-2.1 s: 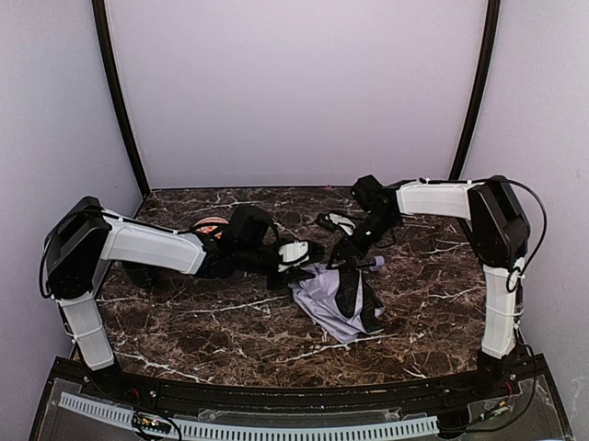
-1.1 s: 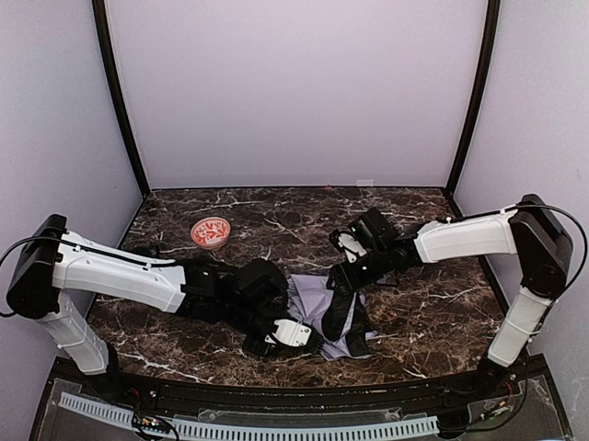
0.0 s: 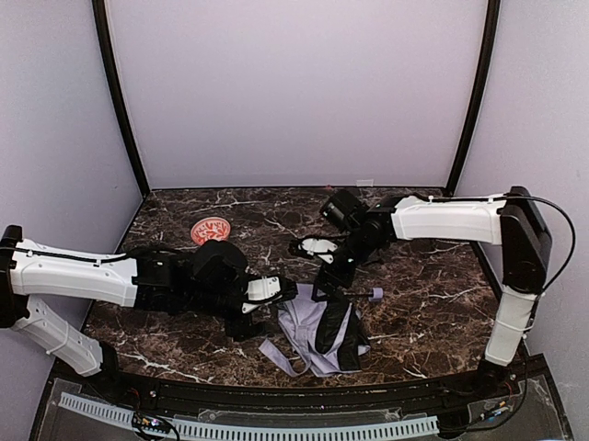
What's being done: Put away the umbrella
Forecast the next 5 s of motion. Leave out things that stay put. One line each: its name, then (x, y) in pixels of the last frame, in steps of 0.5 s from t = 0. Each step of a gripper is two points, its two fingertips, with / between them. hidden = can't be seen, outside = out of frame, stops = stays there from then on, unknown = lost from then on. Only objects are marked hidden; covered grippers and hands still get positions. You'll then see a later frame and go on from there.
lavender folding umbrella: (324, 326) (328, 340) (323, 321) (318, 302) (320, 218) (311, 199) (311, 202) (315, 225) (321, 276) (319, 317) (305, 312)
robot's left gripper: (270, 300)/(276, 331) (271, 301)/(276, 331) (269, 302)/(275, 332) (274, 302)/(280, 331) (279, 268)/(288, 297) (299, 255)/(307, 285) (302, 287)/(302, 288) (288, 267)/(288, 267) (309, 250)/(309, 250) (307, 270)/(307, 270) (299, 241)/(300, 250)
robot's right gripper: (314, 298)/(325, 272) (320, 331)/(326, 300) (314, 313)/(317, 305) (319, 285)/(323, 275) (329, 204)/(335, 193) (324, 190)/(331, 178) (329, 190)/(335, 178) (331, 231)/(332, 217) (331, 306)/(330, 293) (316, 343)/(315, 332) (307, 343)/(307, 332)

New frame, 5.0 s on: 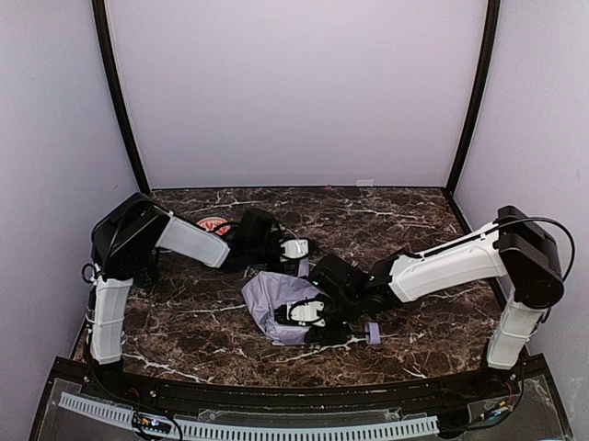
lavender folding umbrella: (306, 312) (302, 313) (301, 314) (304, 314) (315, 312) (315, 310) (314, 310) (315, 305) stops
robot's left gripper: (300, 247)/(301, 255) (271, 208)/(282, 224) (257, 261)/(271, 275) (269, 284)/(270, 284) (329, 292)/(329, 292) (331, 306)/(331, 306) (329, 305)/(329, 306) (333, 293)/(334, 295) (301, 220)/(313, 237) (285, 240)/(283, 274) (294, 289)/(279, 327)
robot's right gripper: (308, 342)/(308, 332) (304, 342)/(304, 332) (303, 341)/(304, 331) (304, 341)/(304, 330) (307, 330)/(307, 319) (308, 329)/(308, 313) (306, 327)/(307, 302) (302, 323)/(303, 313) (303, 325)/(306, 317) stops

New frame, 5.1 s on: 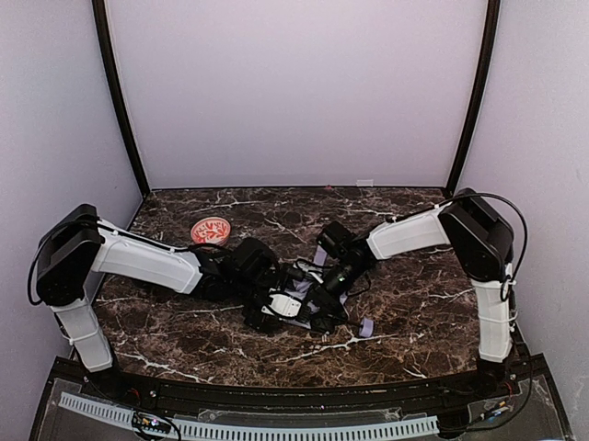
lavender folding umbrella: (316, 303) (319, 300) (326, 309) (319, 310) (315, 312) (314, 309) (312, 305) (318, 303) (322, 303) (325, 304) (326, 306)
robot's left gripper: (293, 289)/(280, 325) (294, 307)/(288, 324) (298, 320)/(293, 334) (297, 321)/(295, 330) (292, 329)/(291, 335) (290, 325)/(288, 332) (253, 301)/(254, 324) (279, 292)/(272, 326) (295, 290)/(289, 320) (299, 301)/(297, 313) (300, 309)/(297, 317)
robot's right gripper: (301, 322)/(302, 319) (304, 315)/(309, 308) (343, 270)/(353, 260) (321, 329)/(327, 301) (305, 331)/(308, 301) (302, 323)/(304, 312) (302, 321)/(303, 311) (302, 316)/(304, 310) (306, 313)/(308, 310) (307, 308)/(311, 304) (333, 260)/(342, 254)

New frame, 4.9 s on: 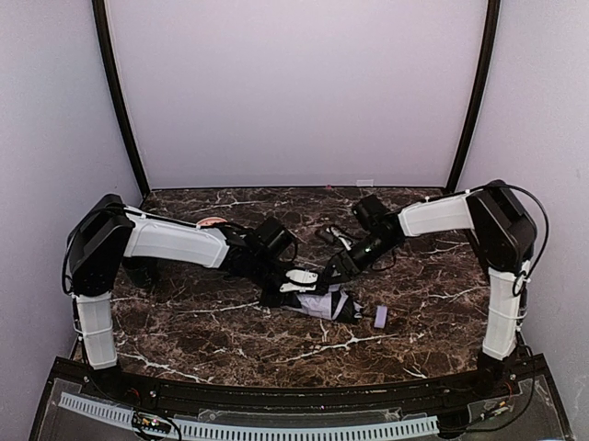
lavender folding umbrella: (326, 304) (326, 315) (326, 322) (326, 323) (326, 324) (328, 321) (333, 311) (336, 297) (324, 237) (322, 223) (333, 219)
robot's left gripper: (299, 304)/(297, 311) (300, 317)/(298, 323) (297, 324)/(295, 330) (297, 325)/(295, 330) (296, 325)/(294, 330) (296, 325)/(294, 331) (292, 316)/(290, 331) (261, 257)/(269, 279) (289, 259)/(292, 282) (299, 276)/(299, 276) (282, 274)/(282, 275)
robot's right gripper: (319, 283)/(328, 279) (346, 294)/(353, 271) (327, 340)/(331, 301) (319, 342)/(317, 310) (321, 343)/(317, 311) (325, 339)/(322, 319) (324, 332)/(323, 318) (334, 306)/(337, 294) (323, 241)/(326, 229) (322, 229)/(323, 217) (337, 224)/(339, 214)

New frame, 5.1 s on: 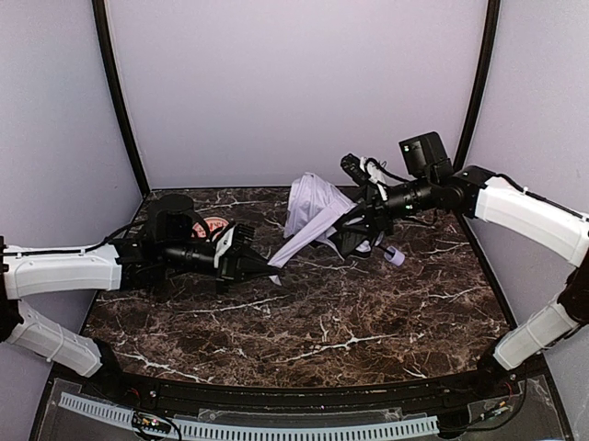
lavender folding umbrella: (335, 219) (332, 236) (320, 269) (307, 305) (315, 320) (318, 329) (318, 326) (315, 325) (308, 327) (303, 329) (302, 326)
robot's left gripper: (278, 271)/(278, 272) (286, 269)/(286, 269) (308, 250)/(308, 251) (292, 268)/(292, 268) (296, 285)/(296, 286) (301, 291)/(301, 291) (309, 287)/(309, 287) (312, 282)/(312, 283) (282, 209)/(290, 233) (237, 198)/(250, 228) (258, 315)/(251, 357)
robot's right gripper: (337, 223)/(339, 213) (334, 232)/(333, 221) (326, 300)/(320, 284) (307, 323)/(304, 310) (309, 330)/(308, 317) (314, 342)/(312, 329) (315, 338)/(313, 325) (315, 335)/(314, 321) (304, 343)/(302, 329) (299, 343)/(298, 330) (297, 339)/(296, 327)

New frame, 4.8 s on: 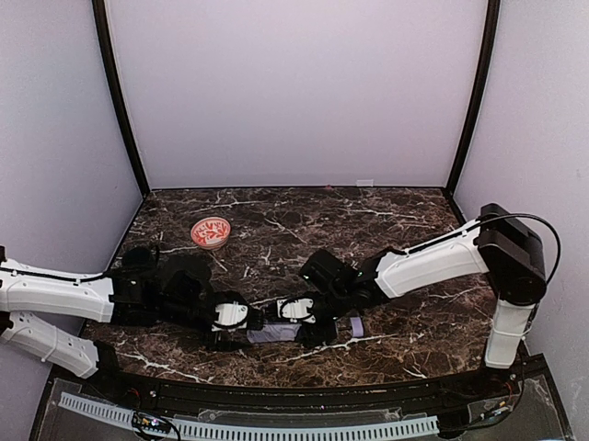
lavender folding umbrella: (301, 328) (304, 323) (308, 320) (310, 324) (310, 327) (310, 328) (310, 329) (310, 325) (310, 320) (314, 309) (317, 301)
robot's left gripper: (256, 312)/(252, 345) (270, 313)/(264, 353) (279, 319)/(276, 335) (279, 322)/(276, 337) (280, 323)/(276, 337) (280, 323)/(276, 336) (281, 322)/(277, 335) (281, 321)/(278, 334) (282, 315)/(279, 328) (287, 309)/(285, 322) (288, 302)/(288, 314)
robot's right gripper: (299, 341)/(298, 329) (296, 339)/(295, 328) (301, 333)/(301, 320) (313, 326)/(314, 293) (325, 215)/(343, 195) (327, 304)/(340, 292) (321, 315)/(325, 308) (322, 285)/(322, 285) (320, 266)/(320, 266) (323, 260)/(323, 260) (332, 272)/(332, 272)

